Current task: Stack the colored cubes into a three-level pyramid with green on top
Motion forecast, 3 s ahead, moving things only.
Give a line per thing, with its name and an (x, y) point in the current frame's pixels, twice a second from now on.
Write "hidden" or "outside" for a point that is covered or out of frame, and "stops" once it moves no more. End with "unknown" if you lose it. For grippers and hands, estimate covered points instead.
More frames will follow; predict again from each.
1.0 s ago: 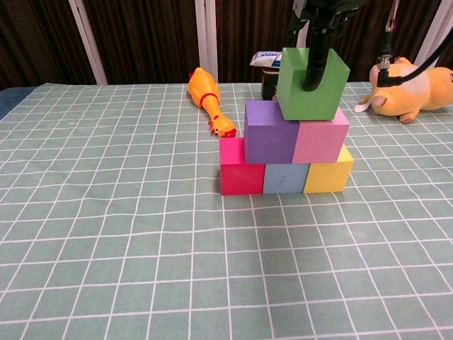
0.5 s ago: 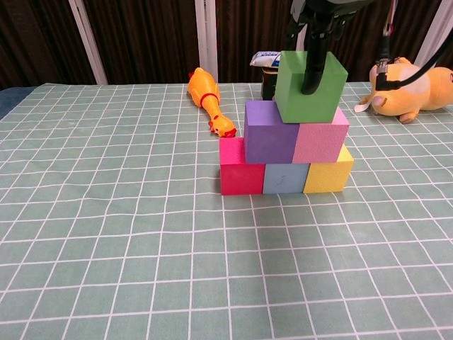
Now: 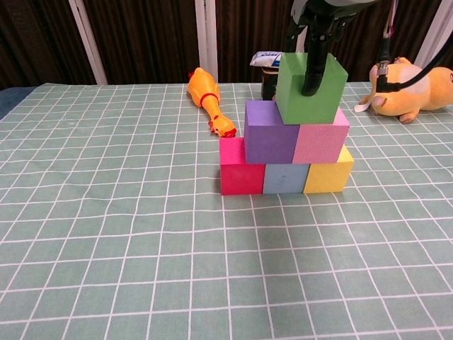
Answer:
robot's right hand: (310, 81) (309, 82) (299, 73) (295, 63) (339, 3) outside outside

